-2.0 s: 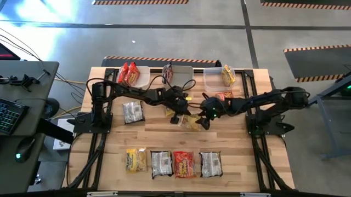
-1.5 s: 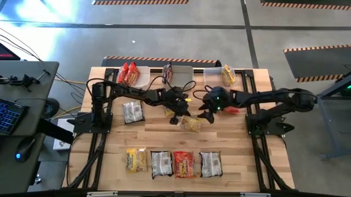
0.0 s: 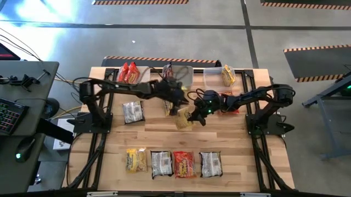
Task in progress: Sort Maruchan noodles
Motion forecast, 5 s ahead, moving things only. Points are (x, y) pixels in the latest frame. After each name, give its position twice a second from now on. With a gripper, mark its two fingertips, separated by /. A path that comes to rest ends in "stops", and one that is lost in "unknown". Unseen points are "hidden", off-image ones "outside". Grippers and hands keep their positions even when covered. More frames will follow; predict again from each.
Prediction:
yellow noodle packet: (184, 119) (196, 96) (212, 81) (226, 80) stops
robot's left gripper: (189, 102)/(188, 104) (173, 88)/(173, 88) stops
robot's right gripper: (188, 120)/(188, 118) (191, 106)/(192, 105) (217, 80)/(219, 79) (224, 77)/(226, 77) (228, 73)/(229, 72) (228, 70)/(228, 70) (227, 69)/(228, 69) (224, 74)/(225, 74) (226, 73)/(228, 73) (229, 71)/(234, 69) (220, 75)/(221, 74)

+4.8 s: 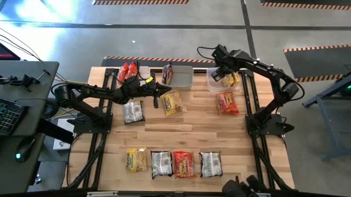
dark noodle packet with white back: (162, 164) (162, 164) (162, 164) (162, 164) (162, 164) (162, 164) (162, 164) (161, 165) (161, 163) (167, 158) (173, 152)
robot's left gripper: (172, 89)/(172, 89) (172, 89)/(172, 89) (172, 89)/(172, 89) (172, 89)/(172, 89) (172, 102)/(172, 102) (164, 133)/(163, 135) (167, 147)/(165, 152) (169, 153)/(167, 158) (166, 158)/(166, 158) (170, 149)/(170, 149) (172, 146)/(172, 146)
robot's right gripper: (222, 73)/(226, 71) (217, 77)/(218, 77) (216, 72)/(216, 72) (215, 65)/(215, 65) (210, 77)/(210, 77) (208, 86)/(208, 86) (206, 84)/(206, 84) (203, 92)/(203, 92) (202, 98)/(202, 98) (202, 96)/(202, 96) (198, 110)/(197, 106)

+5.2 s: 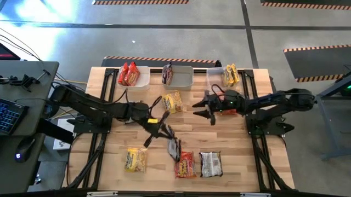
dark noodle packet with white back: (174, 149) (171, 120) (169, 120) (169, 130) (168, 130) (168, 131) (170, 132) (172, 132) stops
robot's left gripper: (174, 139)/(174, 139) (170, 114)/(170, 114) (170, 120)/(170, 120) (170, 139)/(170, 142) (155, 134)/(158, 139) (156, 130)/(159, 133) (160, 134)/(162, 136) (165, 133)/(165, 133) (168, 132)/(168, 132) stops
robot's right gripper: (193, 112)/(192, 107) (183, 102)/(184, 96) (184, 106)/(185, 100) (185, 114)/(185, 108) (184, 119)/(184, 113) (182, 117)/(183, 111) (182, 117)/(183, 111) (181, 123)/(181, 117) (179, 129)/(177, 124) (179, 129)/(176, 123) (177, 136)/(173, 129)

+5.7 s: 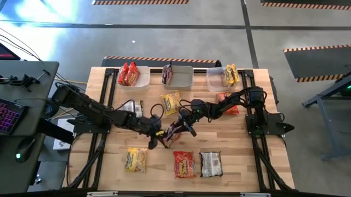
dark noodle packet with white back: (171, 136) (169, 135) (167, 134) (167, 133) (166, 122) (167, 96) (168, 90) (169, 84) (171, 78) stops
robot's left gripper: (167, 135)/(167, 137) (163, 128)/(165, 134) (162, 128)/(164, 136) (161, 132)/(162, 134) (160, 122)/(160, 123) (162, 95)/(162, 95) (172, 71)/(172, 71) (170, 71)/(170, 71) (170, 73)/(170, 73) stops
robot's right gripper: (174, 132)/(173, 129) (172, 131)/(171, 129) (170, 131)/(169, 128) (169, 130)/(168, 127) (173, 126)/(172, 120) (187, 110)/(187, 108) (188, 113)/(188, 113) stops

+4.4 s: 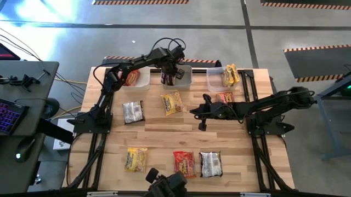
robot's left gripper: (169, 72)/(172, 73) (168, 72)/(172, 74) (168, 71)/(172, 74) (165, 68)/(169, 70) (167, 60)/(170, 63) (173, 85)/(175, 89) (167, 107)/(169, 111) (165, 111)/(168, 117) (169, 115)/(169, 116) (178, 114)/(178, 114) (176, 115)/(176, 119)
robot's right gripper: (190, 112)/(190, 112) (190, 112)/(190, 112) (190, 112)/(190, 112) (190, 112)/(190, 112) (191, 112)/(191, 112) (193, 110)/(193, 110) (190, 110)/(190, 110) (190, 110)/(190, 110) (190, 112)/(192, 106) stops

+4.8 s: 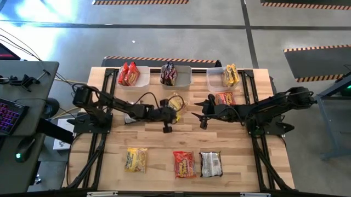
yellow noodle packet: (176, 105) (176, 105) (176, 105) (176, 105) (176, 104) (175, 104) (177, 107) (184, 112) (183, 112) (183, 112) (180, 115)
robot's left gripper: (176, 114)/(176, 116) (176, 111)/(176, 117) (177, 112)/(177, 113) (179, 115)/(179, 117) (179, 109)/(181, 115) (181, 109)/(182, 115) (185, 112)/(185, 113) (189, 116)/(189, 116) (190, 116)/(190, 116) (185, 110)/(185, 112) (163, 114)/(164, 118)
robot's right gripper: (192, 113)/(194, 105) (192, 113)/(194, 105) (192, 113)/(194, 105) (192, 113)/(194, 105) (192, 113)/(195, 105) (192, 113)/(195, 106) (194, 115)/(196, 107) (190, 116)/(192, 108) (187, 117)/(188, 110) (188, 115)/(188, 112) (186, 116)/(186, 115)

